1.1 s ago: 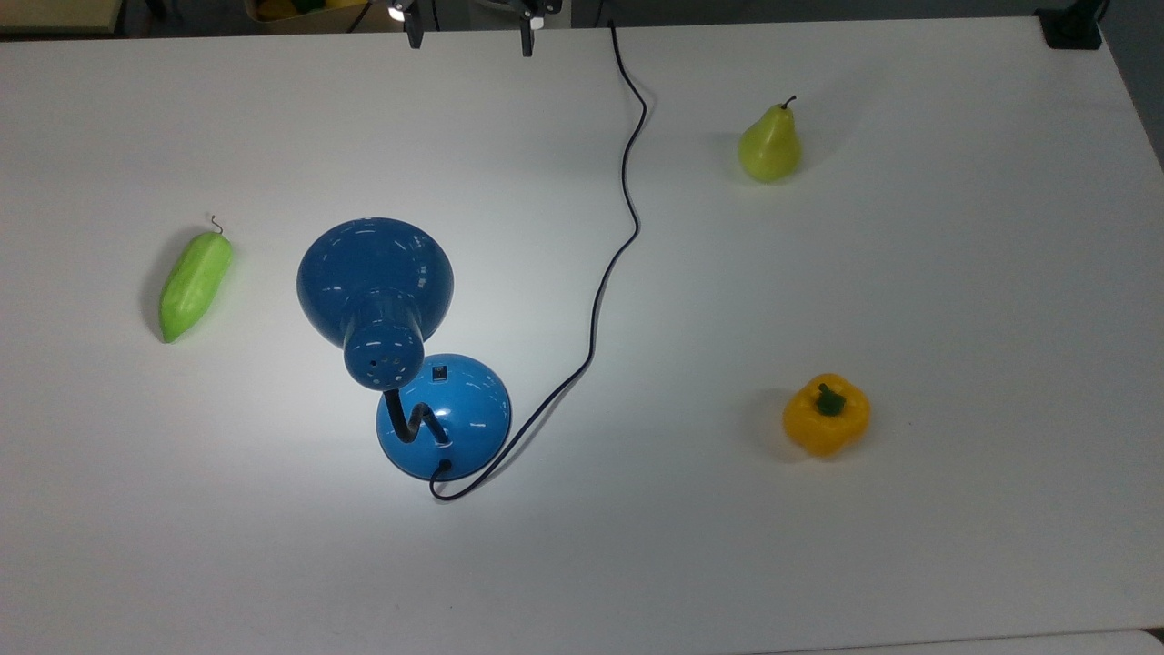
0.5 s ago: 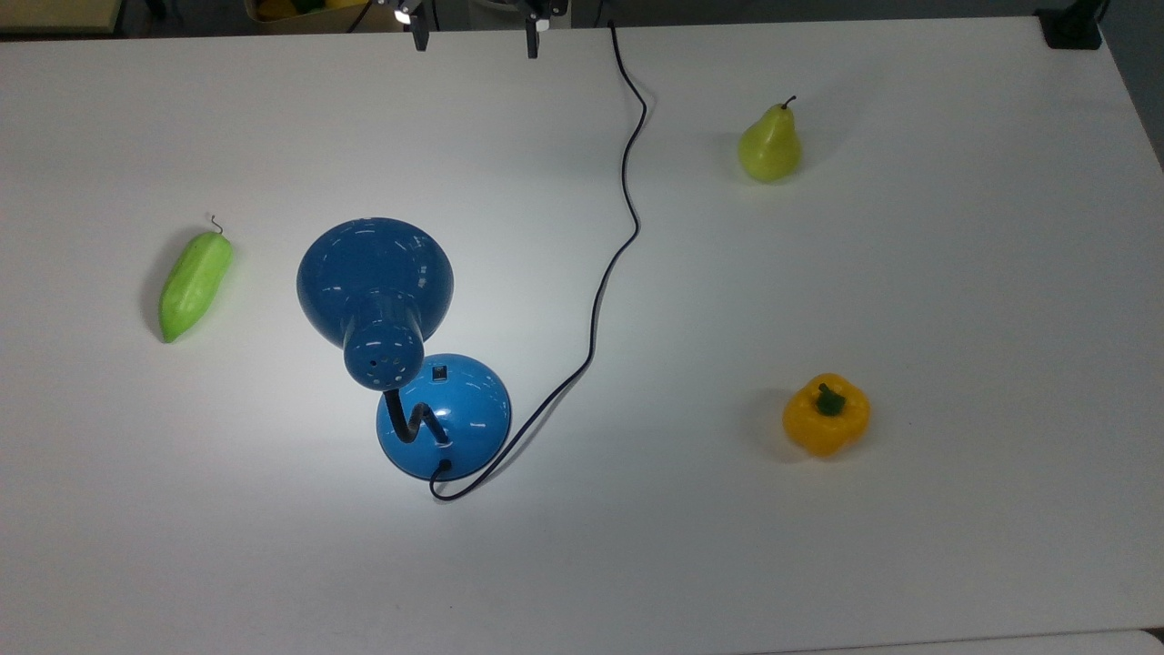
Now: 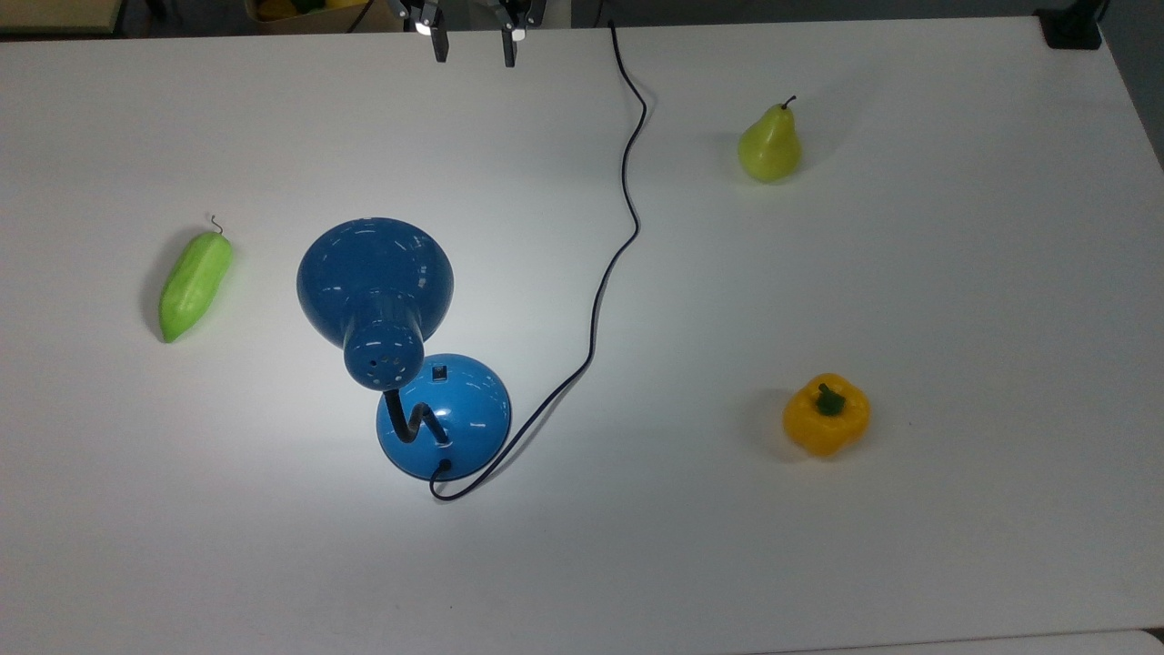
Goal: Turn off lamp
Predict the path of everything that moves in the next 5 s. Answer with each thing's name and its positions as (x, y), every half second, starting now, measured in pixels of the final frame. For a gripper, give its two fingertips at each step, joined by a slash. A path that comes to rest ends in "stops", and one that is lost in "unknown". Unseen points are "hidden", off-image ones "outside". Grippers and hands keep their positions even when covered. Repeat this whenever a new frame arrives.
robot gripper: (442, 58)/(509, 64) (475, 65)/(497, 67) (484, 85)/(493, 85) (473, 139)/(482, 139) (445, 246)/(454, 246) (436, 308)/(445, 308) (435, 341)/(444, 341) (435, 368)/(444, 368) (434, 376)/(443, 376) (433, 377)/(442, 377) (432, 356)/(441, 356)

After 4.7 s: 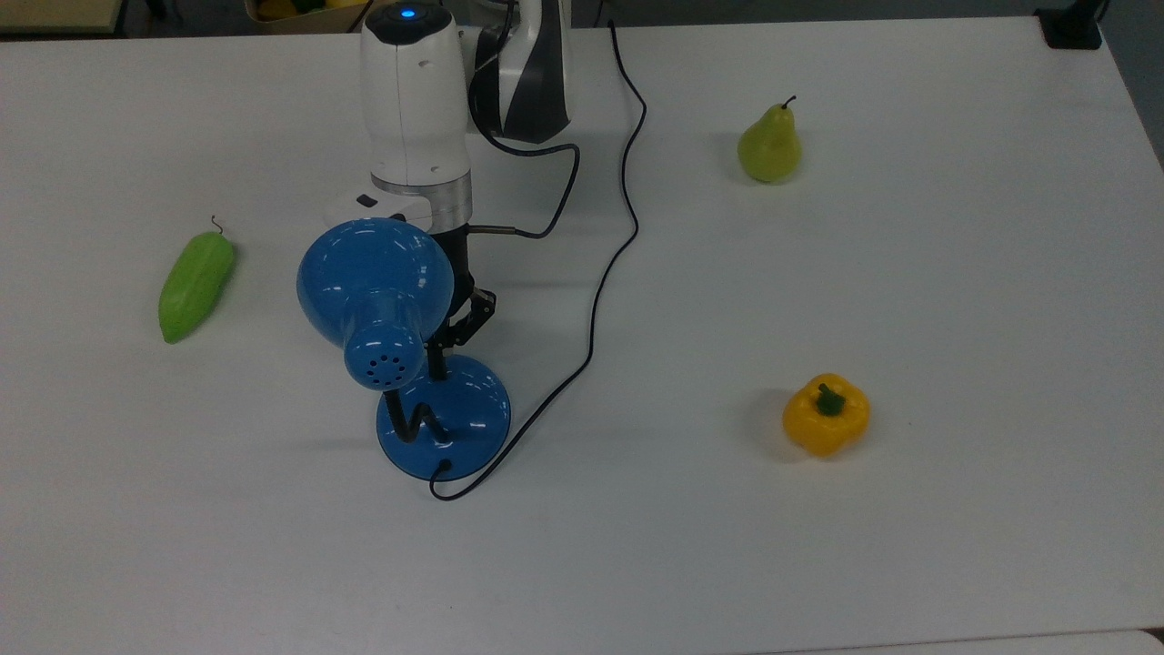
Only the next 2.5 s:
robot gripper: (433, 377)/(442, 377) (431, 338)/(440, 338) (428, 178)/(480, 177) outside outside (420, 53)/(533, 44)

